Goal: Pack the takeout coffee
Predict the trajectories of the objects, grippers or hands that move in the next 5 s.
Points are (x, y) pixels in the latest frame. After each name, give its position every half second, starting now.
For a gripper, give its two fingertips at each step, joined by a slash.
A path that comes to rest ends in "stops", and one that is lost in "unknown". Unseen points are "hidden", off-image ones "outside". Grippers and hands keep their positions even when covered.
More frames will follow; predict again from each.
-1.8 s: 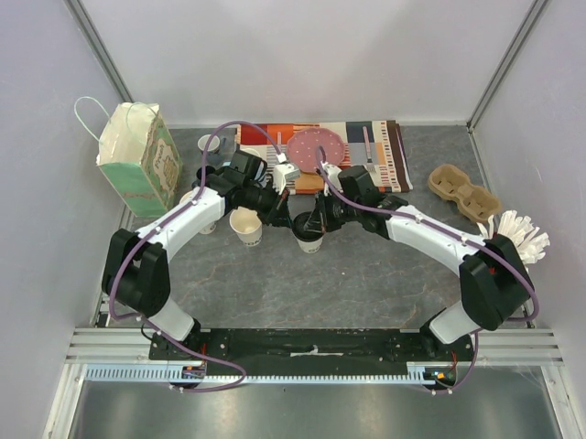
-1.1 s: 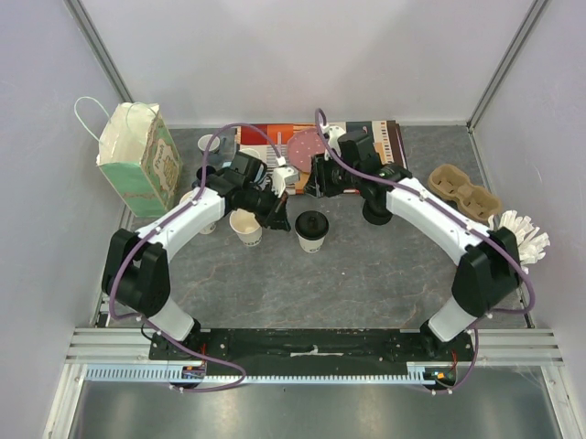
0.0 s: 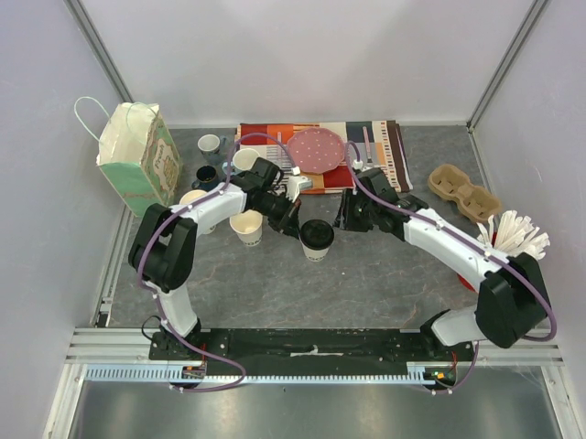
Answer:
robot's left gripper: (301, 238)/(301, 238) (296, 230)/(296, 230) (293, 233)/(293, 233) (296, 237)/(296, 237) (297, 234)/(297, 234) (296, 235)/(296, 235) (293, 220)/(293, 220) (298, 236)/(298, 236) (300, 228)/(300, 228) (302, 221)/(302, 221) (276, 191)/(287, 201)
robot's right gripper: (335, 225)/(343, 226) (310, 221)/(310, 221) (310, 229)/(310, 229) (312, 225)/(312, 225) (305, 215)/(305, 215) (316, 226)/(316, 226) (313, 212)/(313, 212) (313, 226)/(313, 226) (312, 226)/(312, 226) (317, 203)/(318, 203) (372, 193)/(389, 195)

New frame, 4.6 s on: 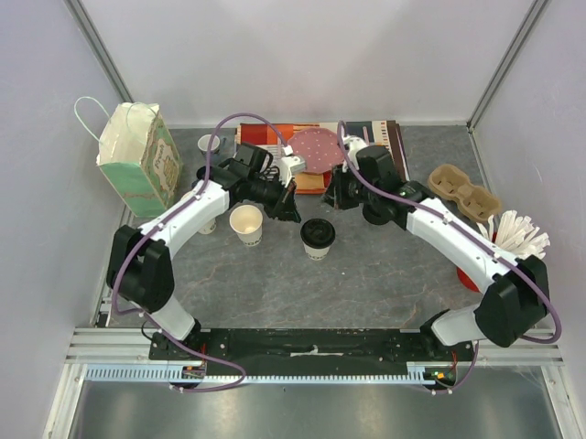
black cup lid: (378, 207) (378, 207) (378, 207) (377, 207) (375, 208) (375, 209) (375, 208) (377, 203) (363, 187) (270, 190) (244, 211)
robot's left gripper: (300, 220)/(300, 220) (273, 189)/(284, 199) (264, 190)/(276, 200) (263, 190)/(275, 199) (264, 190)/(275, 200) (264, 190)/(275, 200) (265, 191)/(276, 200) (265, 191)/(276, 201) (258, 188)/(270, 198) (206, 175)/(222, 181) (190, 176)/(206, 180)
robot's right gripper: (324, 199)/(328, 198) (372, 194)/(388, 196) (374, 189)/(384, 192) (371, 192)/(379, 194) (370, 195)/(381, 197) (369, 194)/(378, 196) (369, 195)/(373, 196) (372, 191)/(372, 191) (362, 178)/(362, 178) (257, 191)/(257, 191) (238, 212)/(238, 212)

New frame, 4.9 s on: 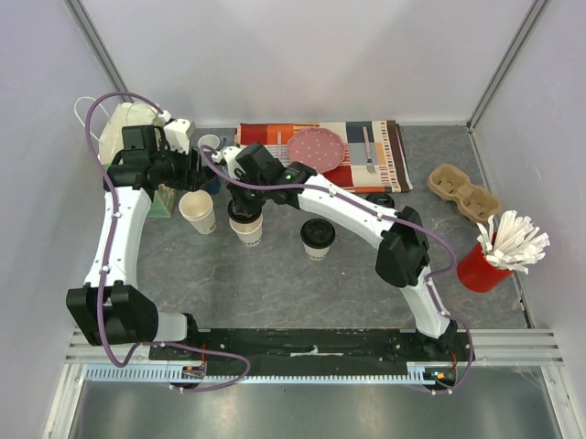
robot's left gripper: (190, 176)/(206, 180) (192, 177)/(208, 181) (193, 177)/(209, 181) (195, 177)/(210, 181) (196, 177)/(211, 181) (197, 177)/(212, 181) (209, 179)/(222, 183) (237, 207)/(237, 207) (251, 223)/(251, 223) (250, 219)/(250, 219) (248, 208)/(248, 208)
robot's right gripper: (237, 210)/(237, 210) (238, 221)/(238, 221) (238, 221)/(238, 221) (239, 222)/(239, 222) (238, 224)/(240, 222) (236, 229)/(243, 220) (229, 215)/(237, 207) (249, 206)/(249, 206) (254, 218)/(254, 218) (252, 216)/(252, 216) (254, 206)/(254, 206)

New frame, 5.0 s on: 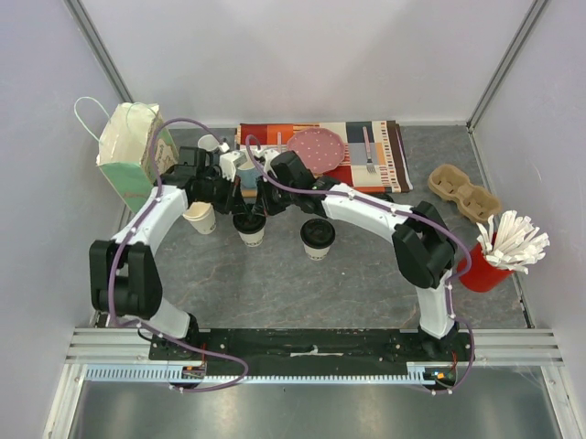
robot's left gripper: (249, 211)/(249, 211) (248, 212)/(248, 212) (244, 202)/(244, 202) (244, 213)/(244, 213) (232, 200)/(232, 200) (236, 211)/(236, 211) (221, 203)/(222, 204) (226, 207)/(226, 207) (235, 212)/(235, 212) (233, 209)/(233, 209) (229, 197)/(233, 199)
robot's right gripper: (256, 211)/(256, 211) (252, 212)/(252, 212) (252, 203)/(252, 203) (255, 210)/(255, 210) (245, 199)/(245, 199) (254, 213)/(254, 213) (256, 209)/(258, 208) (255, 207)/(255, 207) (249, 212)/(249, 212) (245, 211)/(245, 211) (237, 197)/(243, 194)

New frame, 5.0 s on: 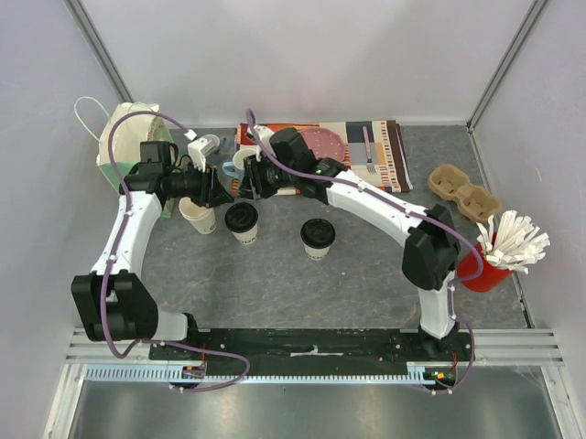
robot's left gripper: (227, 196)/(233, 199) (220, 194)/(231, 201) (187, 163)/(205, 170) (181, 166)/(200, 172) (182, 165)/(200, 171) (184, 166)/(201, 171) stops
robot's right gripper: (239, 195)/(246, 191) (301, 168)/(329, 161) (328, 165)/(359, 159) (379, 158)/(411, 156) (424, 180)/(438, 176) (431, 184)/(444, 181) (436, 184)/(439, 183) (434, 184)/(435, 183) (433, 182)/(433, 182) (442, 173)/(442, 173) (441, 169)/(441, 169)

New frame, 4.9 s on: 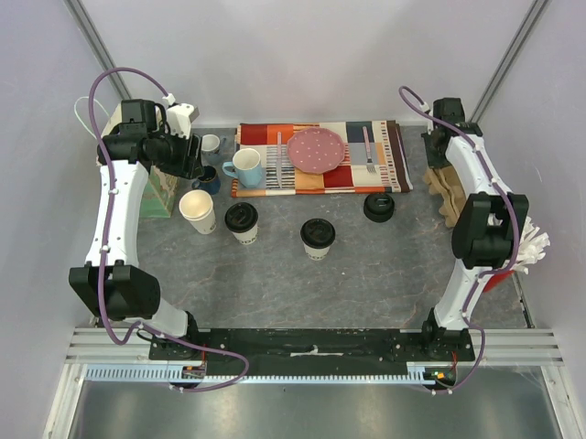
brown cardboard cup carrier: (453, 195) (453, 194) (452, 191) (451, 188) (448, 183) (439, 196) (434, 203) stops
robot's left gripper: (186, 167)/(203, 172) (187, 167)/(204, 172) (187, 166)/(204, 172) (188, 167)/(204, 172) (188, 167)/(204, 173) (188, 167)/(205, 173) (175, 158)/(193, 164) (120, 141)/(151, 149) (126, 145)/(152, 151) (139, 155)/(151, 158) (139, 152)/(139, 152)
robot's right gripper: (441, 167)/(441, 167) (429, 180)/(429, 180) (438, 171)/(438, 171) (451, 154)/(451, 154) (448, 141)/(448, 141) (421, 147)/(421, 147) (399, 188)/(399, 188) (401, 188)/(401, 188) (399, 172)/(399, 172) stops

